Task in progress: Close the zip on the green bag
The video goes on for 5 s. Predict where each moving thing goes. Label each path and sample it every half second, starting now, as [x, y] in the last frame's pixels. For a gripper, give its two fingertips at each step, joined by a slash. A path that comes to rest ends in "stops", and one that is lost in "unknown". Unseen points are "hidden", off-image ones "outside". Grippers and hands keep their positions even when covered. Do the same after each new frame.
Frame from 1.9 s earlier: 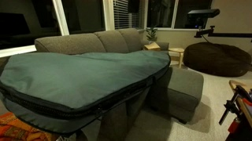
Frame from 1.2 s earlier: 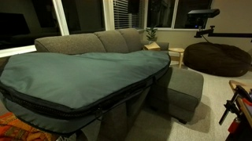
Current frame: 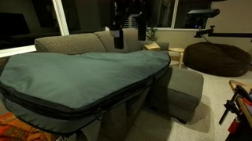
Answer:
black robot gripper: [119, 49]/[142, 40] [122, 71]/[142, 58] [122, 88]/[142, 70] [122, 100]/[141, 81] [117, 109]/[136, 89] [110, 112]/[130, 94] [106, 114]/[126, 98] [103, 118]/[123, 102] [100, 122]/[120, 106] [97, 126]/[116, 110] [97, 127]/[110, 115]

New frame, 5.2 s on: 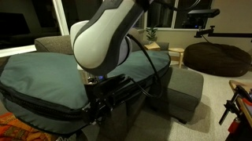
black robot gripper: [99, 126]/[107, 118] [101, 124]/[104, 120] [101, 124]/[103, 121] [100, 124]/[103, 122] [100, 123]/[103, 121] [101, 123]/[103, 120] [100, 122]/[103, 120] [100, 122]/[103, 119] [100, 123]/[104, 119] [99, 126]/[107, 119] [97, 128]/[110, 117]

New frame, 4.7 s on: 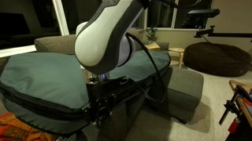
black robot gripper: [99, 127]/[108, 118] [96, 129]/[111, 117] [95, 130]/[112, 117] [98, 129]/[107, 121] [101, 126]/[103, 124] [100, 126]/[104, 123] [98, 128]/[107, 122] [98, 129]/[108, 121] [97, 129]/[108, 121] [97, 130]/[109, 121] [96, 131]/[109, 120]

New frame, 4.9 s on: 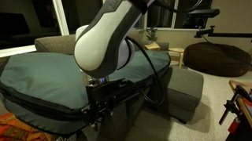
black robot gripper: [96, 130]/[109, 121] [94, 133]/[110, 120] [91, 135]/[111, 119] [91, 138]/[112, 121] [92, 135]/[114, 119] [95, 131]/[117, 116] [97, 130]/[118, 114] [97, 127]/[116, 112] [98, 125]/[114, 113] [100, 124]/[112, 115] [103, 122]/[108, 118]

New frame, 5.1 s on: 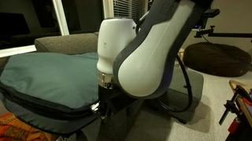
black robot gripper: [104, 121]/[107, 119] [101, 126]/[104, 124] [104, 122]/[106, 120] [105, 120]/[107, 117] [107, 117]/[109, 114] [112, 114]/[114, 111] [117, 111]/[119, 109] [121, 108]/[124, 106] [125, 106]/[127, 104] [128, 104]/[130, 102] [132, 101]/[134, 99]

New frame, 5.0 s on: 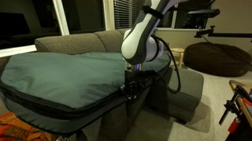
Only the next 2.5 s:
black zipper pull: [130, 96] [135, 93] [142, 90] [146, 88] [147, 88] [148, 87]
black robot gripper: [132, 101]/[134, 99] [137, 98]/[139, 96] [143, 95]/[146, 94] [148, 94]/[150, 92] [148, 93]/[151, 91] [147, 93]/[154, 89]

